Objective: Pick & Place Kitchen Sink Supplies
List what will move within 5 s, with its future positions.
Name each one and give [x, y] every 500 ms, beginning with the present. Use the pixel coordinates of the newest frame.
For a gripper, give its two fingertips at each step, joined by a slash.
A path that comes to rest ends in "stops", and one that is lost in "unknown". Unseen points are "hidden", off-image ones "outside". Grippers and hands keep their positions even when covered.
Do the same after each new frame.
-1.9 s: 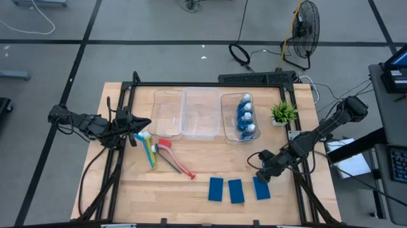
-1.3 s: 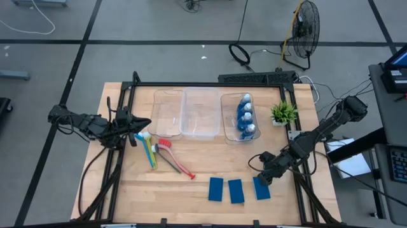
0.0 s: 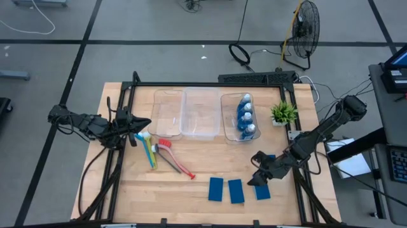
blue sponge: [269, 165] [269, 165] hidden hidden hidden hidden hidden hidden hidden [265, 163] [250, 160]
robot's right gripper: [248, 184]/[253, 177] [260, 172]/[270, 163] [265, 170]/[276, 161] [264, 167]/[277, 160] [260, 171]/[272, 163] [261, 171]/[272, 163] [261, 171]/[273, 164] [264, 169]/[270, 165] [266, 165]/[269, 163] [266, 163]/[267, 162] [249, 163]/[250, 162]

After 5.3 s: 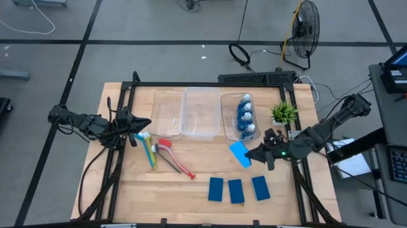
blue sponge: [240, 155] [244, 157] [244, 158] [230, 143] [215, 122] [210, 117] [208, 115] [208, 116] stops
robot's left gripper: [151, 120]/[152, 122] [151, 120]/[152, 122] [151, 120]/[152, 122] [151, 120]/[152, 121] [153, 112]/[153, 116] [170, 113]/[170, 120] [183, 116]/[182, 122] [203, 117]/[200, 126] stops
robot's right gripper: [245, 155]/[245, 154] [247, 155]/[246, 155] [253, 162]/[252, 161] [235, 144]/[234, 144] [218, 122]/[218, 122] [213, 117]/[212, 116] [213, 116]/[212, 115] [213, 117]/[212, 116] stops

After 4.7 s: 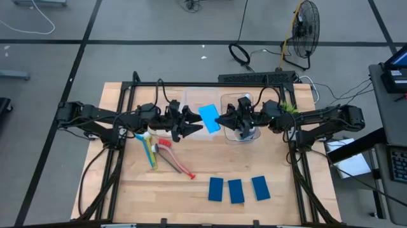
blue sponge: [210, 118] [209, 118] [207, 119] [206, 120] [203, 121] [186, 114] [169, 108] [158, 102] [159, 100] [161, 99] [162, 98]
robot's left gripper: [205, 118]/[202, 126] [205, 116]/[203, 123] [211, 120]/[210, 125] [210, 123]/[210, 124] [205, 119]/[205, 119] [182, 111]/[182, 111] [165, 108]/[165, 108] [156, 105]/[157, 105] [159, 103]/[159, 103] stops
robot's right gripper: [215, 119]/[214, 119] [214, 119]/[213, 119] [214, 119]/[213, 119] [214, 123]/[213, 122] [217, 132]/[214, 128] [220, 137]/[215, 132] [229, 139]/[223, 133] [255, 136]/[248, 130] [255, 139]/[249, 132] [251, 141]/[246, 135] [250, 136]/[245, 128]

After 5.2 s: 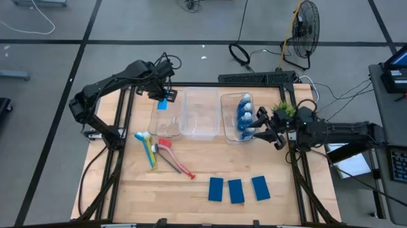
blue sponge: [163, 98] [164, 100] [165, 103] [163, 108] [163, 114] [163, 114] [163, 114] hidden hidden hidden hidden
robot's left gripper: [162, 101]/[162, 101] [163, 103]/[164, 103] [162, 105]/[164, 105] [160, 107]/[163, 108] [159, 105]/[164, 107] [159, 102]/[164, 105] [170, 109]/[174, 112] [184, 120]/[185, 126] [186, 127]/[186, 134] [185, 130]/[185, 138] [185, 130]/[185, 138]
robot's right gripper: [253, 134]/[249, 126] [262, 132]/[258, 123] [263, 132]/[258, 124] [263, 132]/[258, 124] [263, 132]/[258, 124] [263, 132]/[258, 124] [265, 131]/[260, 123] [266, 131]/[260, 123] [266, 130]/[261, 123] [267, 130]/[261, 122] [264, 137]/[258, 130]

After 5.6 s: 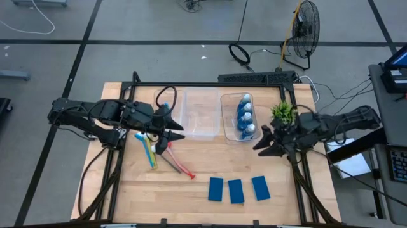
robot's right gripper: [258, 154]/[254, 149] [260, 177]/[259, 173] [268, 185]/[270, 182] [265, 188]/[270, 185] [267, 190]/[273, 189] [257, 183]/[261, 183] [258, 181]/[264, 178] [258, 186]/[264, 180] [256, 189]/[261, 181] [251, 189]/[258, 182] [259, 185]/[267, 180]

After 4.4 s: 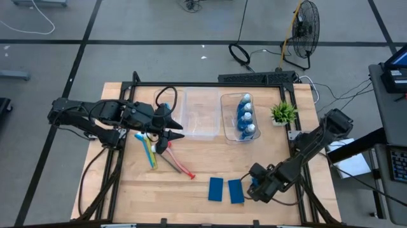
blue sponge: [261, 188] [261, 188] [272, 188] stops
robot's left gripper: [184, 129]/[184, 136] [184, 129]/[184, 136] [183, 129]/[184, 136] [183, 129]/[184, 136] [183, 129]/[184, 136] [183, 129]/[184, 136] [183, 129]/[183, 136] [186, 134]/[186, 142] [182, 136]/[183, 144] [174, 136]/[174, 143] [170, 137]/[170, 144]
robot's right gripper: [252, 188]/[258, 182] [256, 186]/[264, 180] [264, 183]/[272, 178] [261, 185]/[269, 181] [261, 185]/[269, 181] [264, 188]/[271, 184] [265, 186]/[271, 183] [269, 183]/[274, 181] [271, 182]/[273, 181] [272, 181]/[272, 181] [266, 183]/[266, 183]

